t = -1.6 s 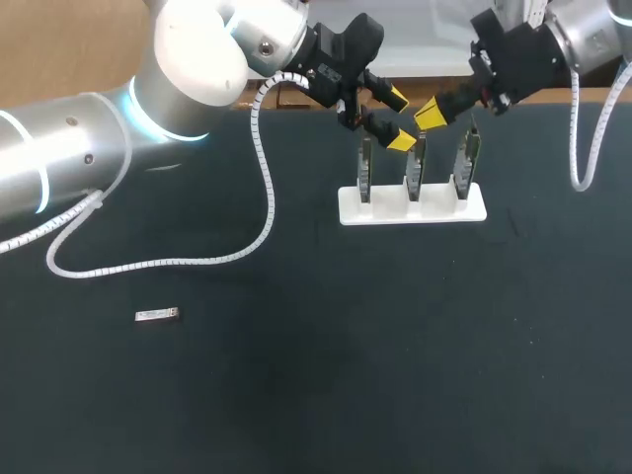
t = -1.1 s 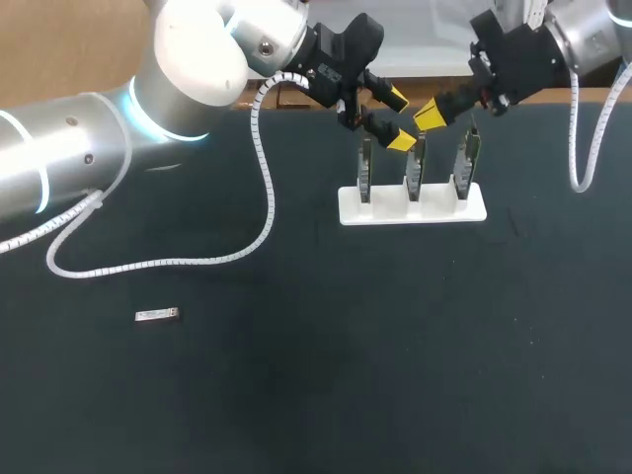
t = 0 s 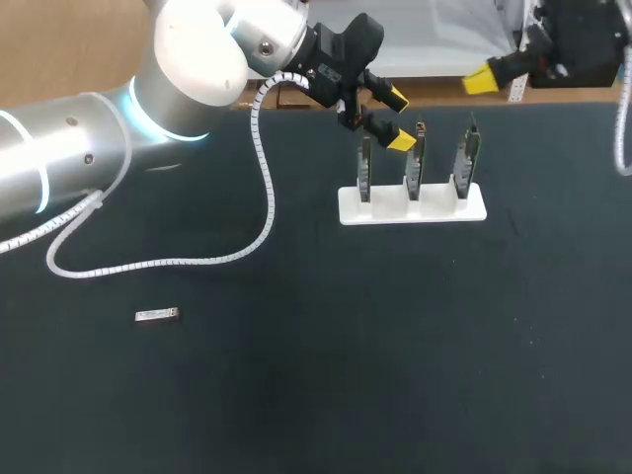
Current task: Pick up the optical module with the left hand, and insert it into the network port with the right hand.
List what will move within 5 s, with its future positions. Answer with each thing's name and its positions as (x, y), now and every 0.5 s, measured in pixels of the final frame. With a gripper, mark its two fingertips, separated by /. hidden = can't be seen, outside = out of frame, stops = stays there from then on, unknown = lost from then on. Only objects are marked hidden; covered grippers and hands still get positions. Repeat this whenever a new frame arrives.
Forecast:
robot's left gripper: (404, 108)/(409, 143) (404, 108)/(409, 143) (404, 108)/(409, 143) (404, 108)/(409, 143) (404, 108)/(409, 143) (404, 108)/(409, 143) (405, 101)/(410, 137) (369, 36)/(373, 85) (261, 51)/(270, 107) (166, 147)/(181, 202) (161, 217)/(161, 268)
robot's right gripper: (466, 86)/(466, 86) (502, 102)/(502, 102) (503, 111)/(503, 111) (501, 114)/(501, 113) (505, 123)/(493, 105) (508, 127)/(490, 101) stops

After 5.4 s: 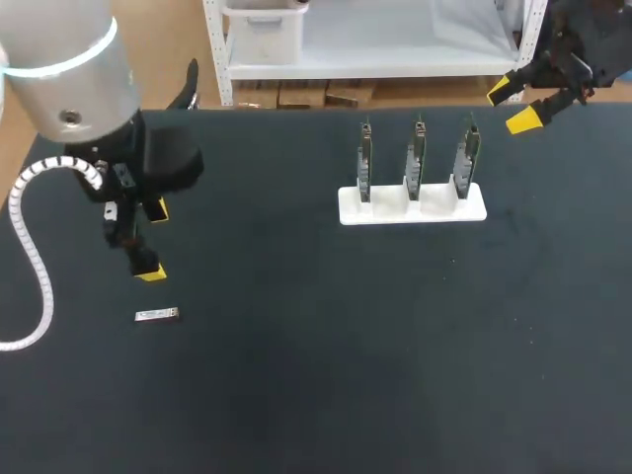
silver optical module: (157, 315) (157, 315) (157, 315) (157, 315) (157, 315) (157, 315) (157, 315) (157, 315) (158, 315) (168, 308) (187, 270)
robot's left gripper: (159, 220)/(157, 274) (157, 231)/(153, 285) (128, 273)/(129, 328) (133, 290)/(135, 344) (134, 297)/(135, 348) (143, 299)/(144, 348) (142, 301)/(143, 349) (143, 303)/(146, 350) (143, 310)/(145, 342) (145, 322)/(145, 328) (178, 276)/(178, 282)

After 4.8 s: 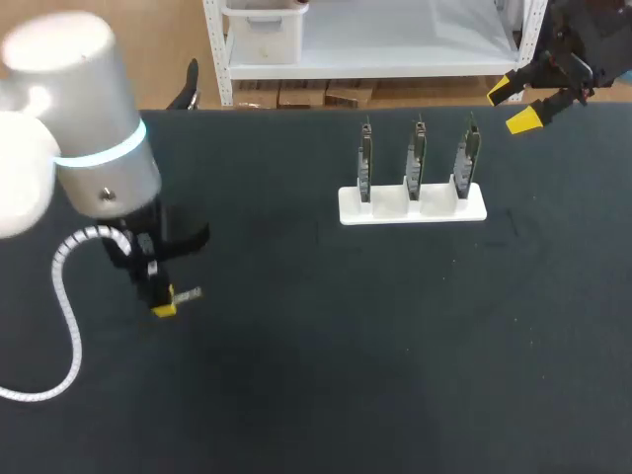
silver optical module: (183, 297) (194, 228) (191, 227) (278, 120) (310, 88) (342, 56) (376, 40) (414, 48) (452, 56) (464, 64) (469, 73)
robot's left gripper: (167, 307)/(167, 314) (182, 240)/(180, 246) (179, 241)/(178, 247) (271, 134)/(271, 142) (321, 95)/(321, 103) (337, 66)/(338, 74) (380, 45)/(381, 52) (424, 51)/(424, 58) (456, 70)/(457, 75) (467, 78)/(468, 84) (474, 95)/(476, 100)

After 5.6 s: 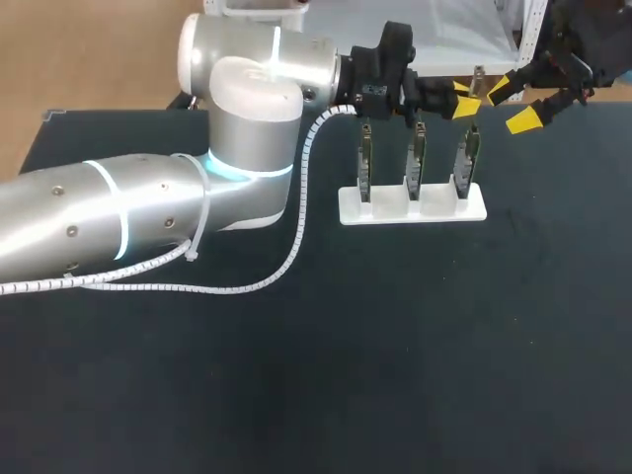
robot's right gripper: (508, 127)/(490, 101) (508, 127)/(490, 101) (508, 127)/(490, 101) (508, 127)/(490, 101) (508, 127)/(490, 101) (508, 127)/(490, 101) (508, 127)/(490, 101) (516, 101)/(503, 72) (493, 94)/(479, 64) (480, 100)/(468, 69) (488, 101)/(476, 70)

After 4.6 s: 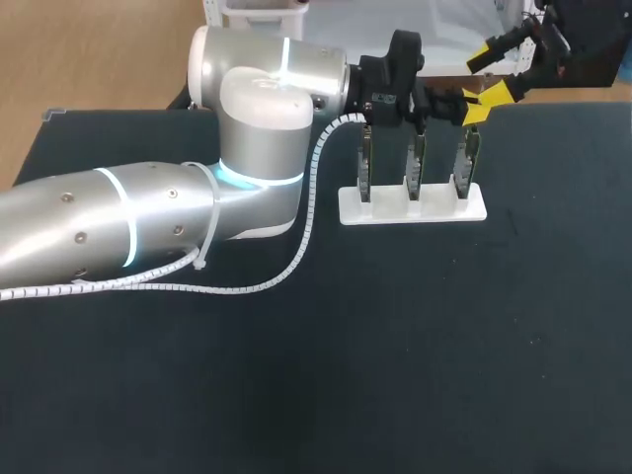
robot's left gripper: (484, 107)/(485, 112) (484, 107)/(485, 112) (484, 107)/(485, 112) (484, 107)/(485, 112) (484, 107)/(485, 112) (481, 100)/(488, 119) (472, 83)/(482, 122) (460, 90)/(471, 126) (458, 100)/(469, 134) (462, 108)/(472, 141) (463, 108)/(474, 141)
robot's right gripper: (480, 100)/(469, 69) (489, 102)/(477, 71) (494, 100)/(479, 70) (492, 99)/(477, 68) (484, 88)/(479, 77) (478, 84)/(476, 80) stops

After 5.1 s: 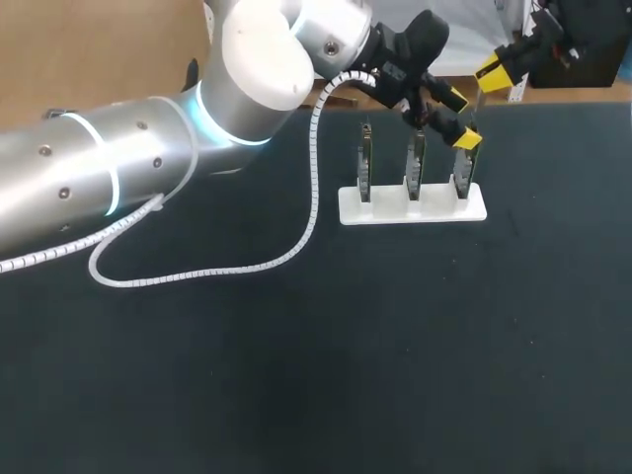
silver optical module: (481, 95) (480, 100) (481, 106) (478, 108) (476, 111) (477, 111) (476, 112) (475, 114) (475, 117) (475, 120) (474, 124)
robot's right gripper: (480, 84)/(477, 80) (479, 89)/(476, 84) (480, 95)/(478, 90) (480, 99)/(477, 94) (476, 102)/(473, 97) (476, 102)/(474, 98) (475, 104)/(472, 99) (474, 102)/(471, 97) (474, 110)/(472, 105) (476, 109)/(467, 90) (492, 105)/(478, 72)

